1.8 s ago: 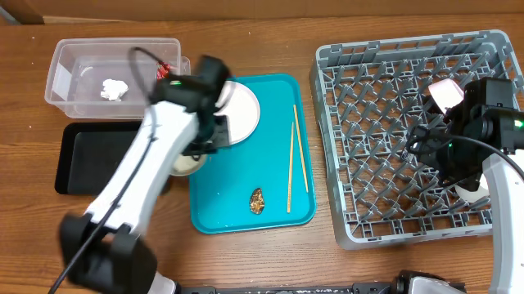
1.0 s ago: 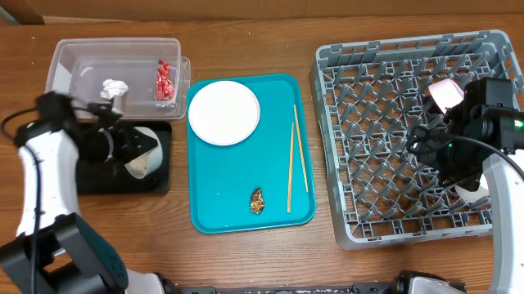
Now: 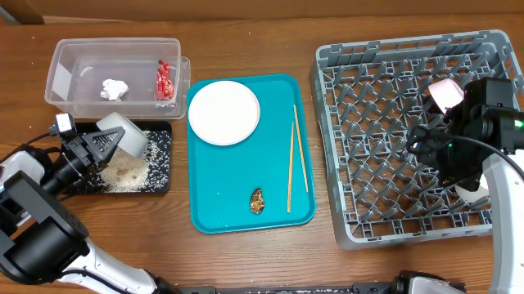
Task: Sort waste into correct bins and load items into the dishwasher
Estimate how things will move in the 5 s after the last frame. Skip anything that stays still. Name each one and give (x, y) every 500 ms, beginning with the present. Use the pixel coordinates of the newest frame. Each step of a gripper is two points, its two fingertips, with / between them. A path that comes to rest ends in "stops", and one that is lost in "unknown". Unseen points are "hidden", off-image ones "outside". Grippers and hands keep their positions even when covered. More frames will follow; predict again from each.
grey-white bowl: (123, 134) (122, 133) (132, 147) (178, 140) (222, 150) (255, 159) stops
robot's left gripper: (123, 128)/(123, 128) (122, 127)/(122, 127) (131, 138)/(131, 137) (189, 138)/(189, 138) (248, 160)/(248, 160) (252, 156)/(272, 162) (227, 148)/(251, 151) (155, 141)/(184, 133) (128, 150)/(165, 128) (126, 151)/(164, 128) (125, 145)/(163, 122)
robot's right gripper: (403, 156)/(446, 175) (403, 156)/(446, 175) (403, 156)/(446, 175) (403, 156)/(446, 175) (403, 156)/(446, 175) (403, 156)/(446, 175) (403, 156)/(446, 175) (404, 155)/(447, 174) (404, 151)/(448, 170) (395, 125)/(434, 143) (337, 114)/(375, 117)

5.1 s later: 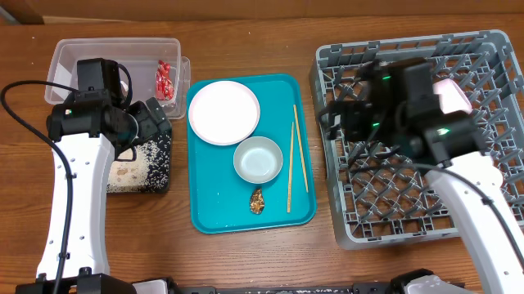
grey-white bowl: (258, 160) (258, 160) (258, 160) (259, 162) (262, 171) (278, 129) hidden hidden (454, 51) (443, 71) (437, 76)
robot's right gripper: (318, 118)/(357, 116) (268, 152)/(297, 144) (270, 162)/(289, 158) (276, 164)/(283, 162) (284, 170)/(284, 169) (327, 98)/(328, 98) (462, 65)/(462, 65) (503, 44)/(503, 44) (462, 62)/(462, 62) (452, 84)/(452, 84) (444, 88)/(444, 88)

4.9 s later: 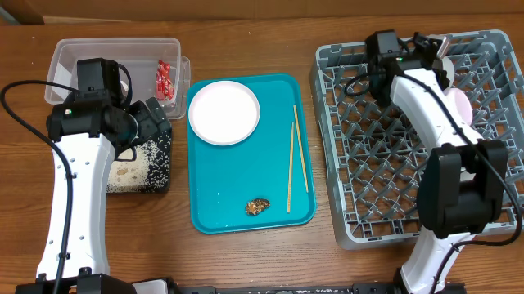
grey-white bowl: (440, 75) (426, 80) (412, 86) hidden (385, 120) hidden (383, 116) stops
robot's right gripper: (446, 87)/(446, 87) (440, 95)/(440, 95) (419, 100)/(420, 100) (379, 121)/(417, 123) (374, 99)/(418, 112) (360, 139)/(368, 139) (347, 181)/(353, 181) (336, 183)/(342, 183) (329, 176)/(335, 177) stops

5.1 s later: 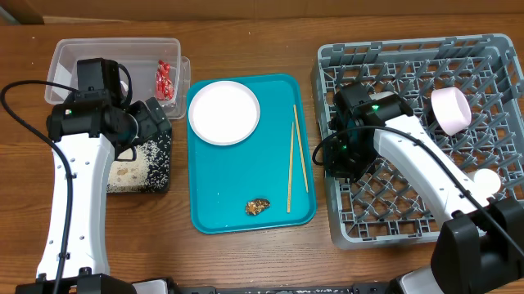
pale pink plate: (224, 113) (224, 113) (224, 113) (224, 113) (237, 123) (240, 131) (248, 135) (310, 62) hidden (463, 54) (460, 59)
robot's right gripper: (328, 176)/(334, 176) (323, 164)/(351, 165) (282, 84)/(312, 83) (248, 127)/(273, 122) (271, 131)/(277, 130) (276, 133)/(278, 133) (283, 137)/(283, 137) (355, 58)/(356, 58) (482, 36)/(482, 36) (490, 64)/(490, 64) (475, 83)/(475, 83)

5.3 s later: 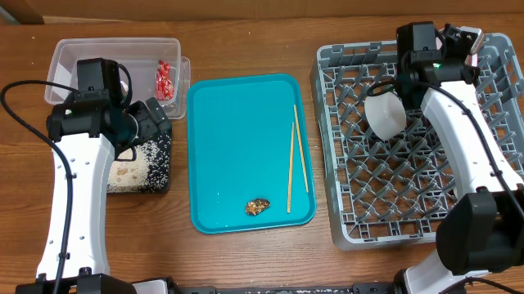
pale pink plate: (457, 64) (449, 71) (442, 79) (438, 87) (438, 91) (437, 92) (437, 92) (428, 94) (412, 96) (412, 96) hidden
robot's right gripper: (473, 83)/(473, 83) (476, 74)/(477, 74) (469, 80)/(469, 80) (416, 88)/(450, 87) (412, 88)/(464, 99) (404, 99)/(448, 110) (501, 89)/(501, 89) (447, 93)/(447, 93) (438, 95)/(439, 96) (442, 87)/(456, 94) (338, 112)/(359, 111)

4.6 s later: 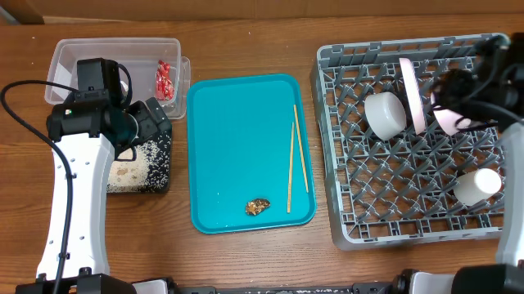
wooden chopstick: (291, 167) (291, 167) (291, 167) (291, 167) (291, 167) (291, 167) (292, 167) (304, 150) (318, 129) (330, 133) (342, 154)
robot's right gripper: (428, 89)/(444, 96) (322, 119)/(343, 117) (284, 155)/(304, 153) (279, 172)/(299, 171) (284, 172)/(298, 172) (290, 173)/(296, 173) (292, 173)/(293, 173) (289, 177)/(290, 177) (301, 141)/(301, 141) (353, 133)/(353, 133) (347, 156)/(347, 156)

